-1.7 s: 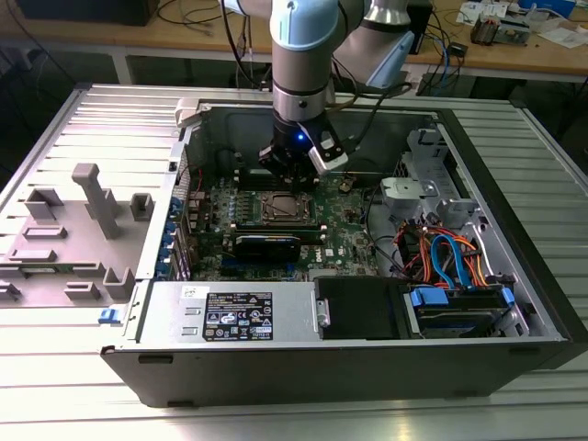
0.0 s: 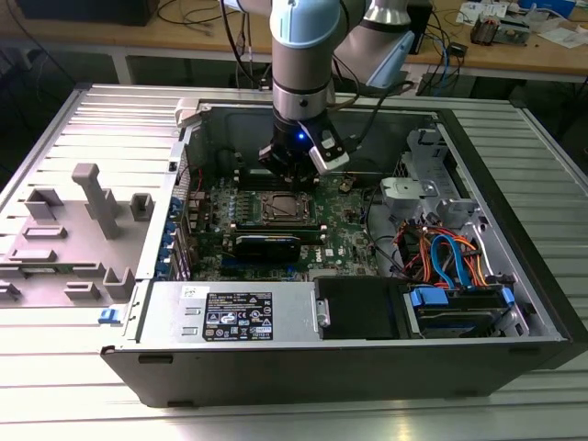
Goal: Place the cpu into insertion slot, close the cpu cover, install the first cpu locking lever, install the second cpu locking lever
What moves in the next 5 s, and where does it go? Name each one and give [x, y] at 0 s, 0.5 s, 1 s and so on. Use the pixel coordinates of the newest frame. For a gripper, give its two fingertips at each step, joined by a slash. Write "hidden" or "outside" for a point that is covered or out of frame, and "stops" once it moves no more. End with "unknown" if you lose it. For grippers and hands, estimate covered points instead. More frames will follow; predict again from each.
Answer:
gripper: [294, 188]/[293, 188] [294, 188]/[293, 188] [294, 189]/[293, 189] [294, 190]/[294, 190] [294, 193]/[294, 193] [294, 195]/[294, 195] [294, 197]/[294, 197] [294, 196]/[294, 196] [295, 194]/[294, 194] [295, 199]/[294, 199] [295, 201]/[294, 201]

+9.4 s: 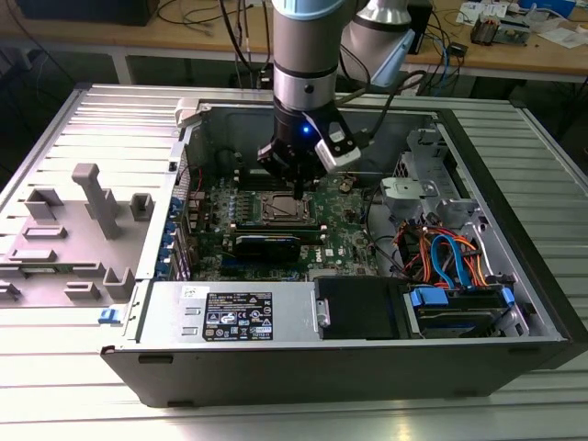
gripper: [296, 196]/[296, 196] [296, 204]/[296, 204] [296, 207]/[295, 207] [296, 208]/[295, 208] [296, 208]/[295, 208] [296, 208]/[295, 208] [292, 209]/[292, 209] [286, 211]/[286, 211] [280, 213]/[280, 213] stops

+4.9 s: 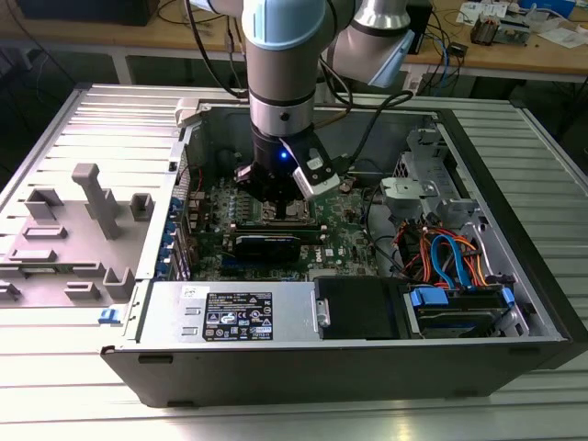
gripper: [279, 213]/[279, 213] [279, 213]/[279, 213] [275, 214]/[274, 214] [268, 216]/[268, 216] [267, 216]/[267, 216] [267, 216]/[267, 216] [267, 215]/[267, 215] [267, 215]/[267, 215] [266, 216]/[266, 216] [264, 217]/[263, 217] [263, 220]/[263, 220]

